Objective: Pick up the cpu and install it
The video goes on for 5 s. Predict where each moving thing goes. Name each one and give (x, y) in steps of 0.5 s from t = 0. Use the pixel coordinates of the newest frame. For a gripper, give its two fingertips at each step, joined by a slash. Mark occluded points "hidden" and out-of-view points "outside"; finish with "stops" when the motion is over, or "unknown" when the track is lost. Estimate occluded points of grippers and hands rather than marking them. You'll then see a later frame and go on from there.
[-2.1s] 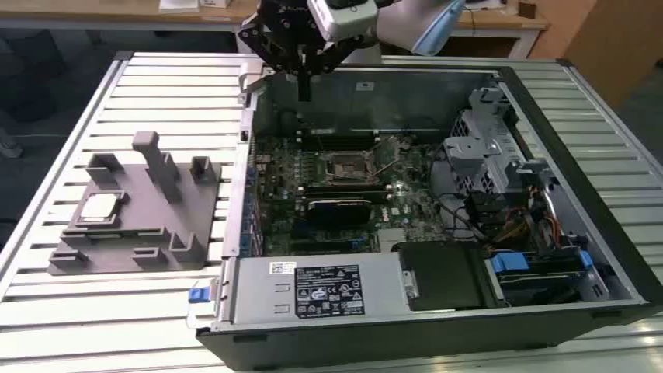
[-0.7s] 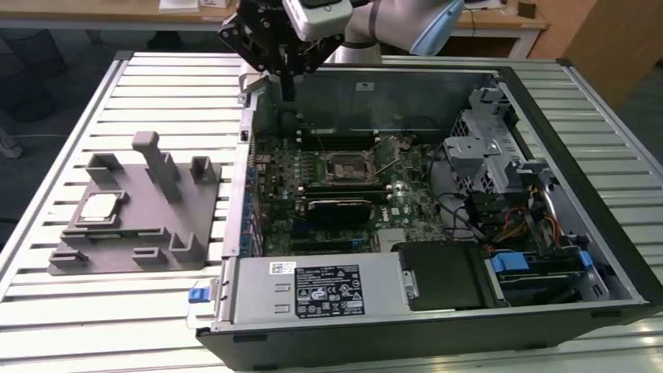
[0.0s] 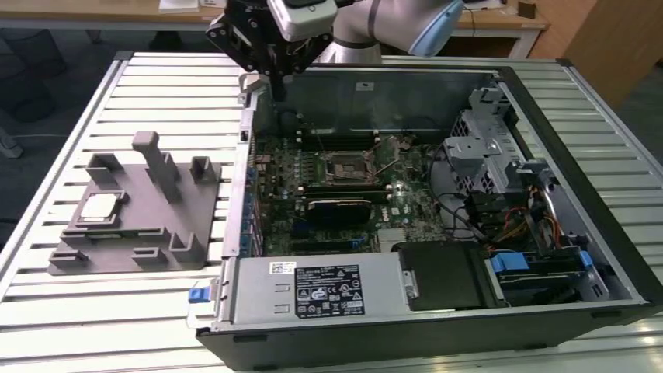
gripper: (281, 108)/(280, 108) (273, 108)/(273, 108) (267, 108)/(266, 108) (261, 108)/(261, 108) (257, 109)/(256, 109) (252, 109)/(252, 109) (248, 109)/(248, 109) (245, 109)/(244, 109) (241, 109)/(240, 109) (235, 110)/(234, 110) (227, 110)/(227, 110)

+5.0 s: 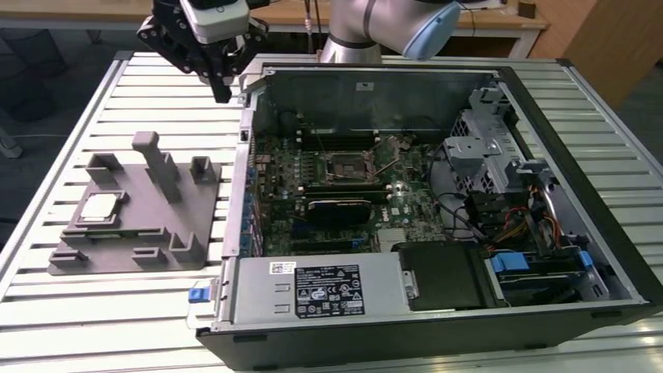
gripper: (227, 110)/(227, 110) (217, 110)/(216, 110) (210, 110)/(209, 110) (204, 111)/(203, 111) (198, 111)/(197, 111) (191, 111)/(190, 111) (184, 112)/(183, 112) (176, 112)/(175, 112) (168, 113)/(167, 113) (159, 113)/(158, 113) (149, 114)/(148, 114)

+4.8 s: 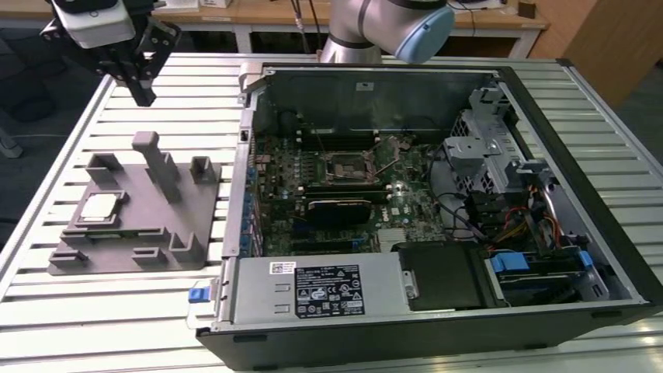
gripper: (153, 113)/(153, 113) (142, 114)/(142, 114) (130, 114)/(129, 114) (114, 116)/(114, 116) (96, 118)/(96, 118) (80, 119)/(79, 119) (66, 120)/(66, 120) (56, 120)/(55, 120) (45, 120)/(44, 120) (36, 122)/(35, 122) (35, 124)/(35, 124)

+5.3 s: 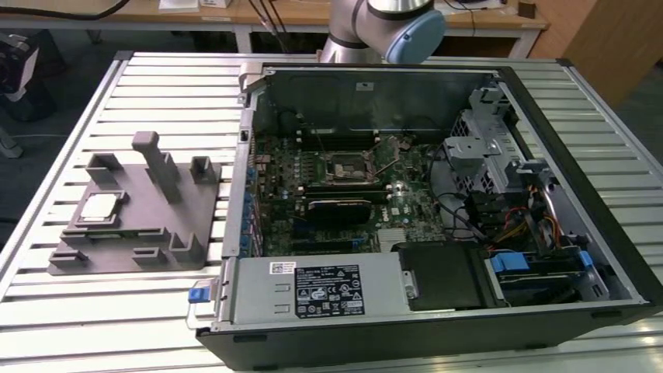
gripper: (36, 126)/(35, 126) (40, 131)/(39, 131) (43, 136)/(42, 136) (44, 139)/(44, 139) (47, 143)/(47, 143) (49, 148)/(49, 148) (57, 154)/(47, 153) (69, 158)/(42, 157) (77, 161)/(39, 161) (82, 164)/(40, 166) (86, 169)/(44, 170)

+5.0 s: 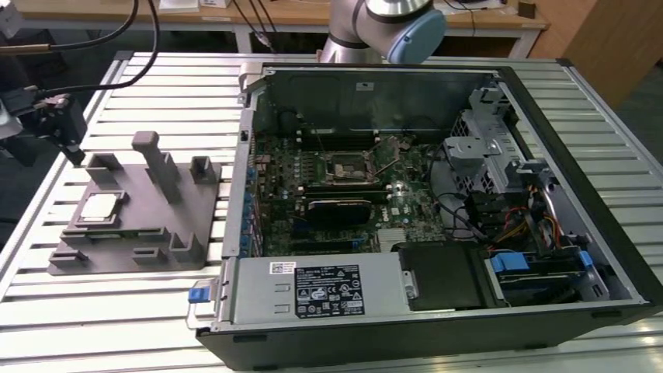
gripper: (86, 169)/(44, 170) (89, 173)/(48, 174) (92, 177)/(52, 178) (96, 179)/(55, 181) (99, 183)/(59, 185) (101, 186)/(62, 188) (104, 189)/(65, 191) (107, 193)/(69, 194) (110, 196)/(73, 197) (113, 199)/(76, 200) (114, 201)/(78, 202)

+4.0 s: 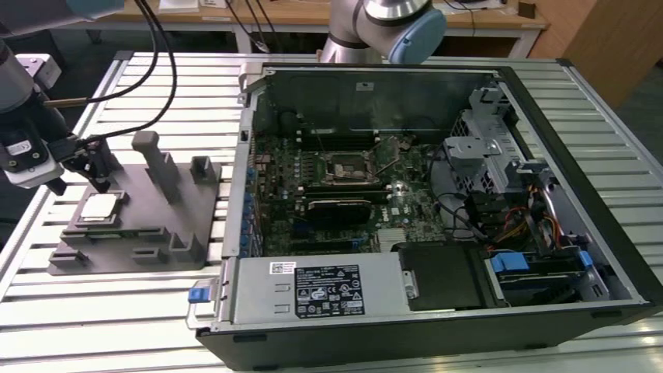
gripper: (110, 196)/(73, 197) (113, 199)/(76, 200) (114, 201)/(78, 202) (116, 203)/(80, 204) (118, 206)/(82, 206) (119, 207)/(84, 208) (121, 209)/(86, 209) (122, 210)/(87, 210) (123, 211)/(88, 211) stops

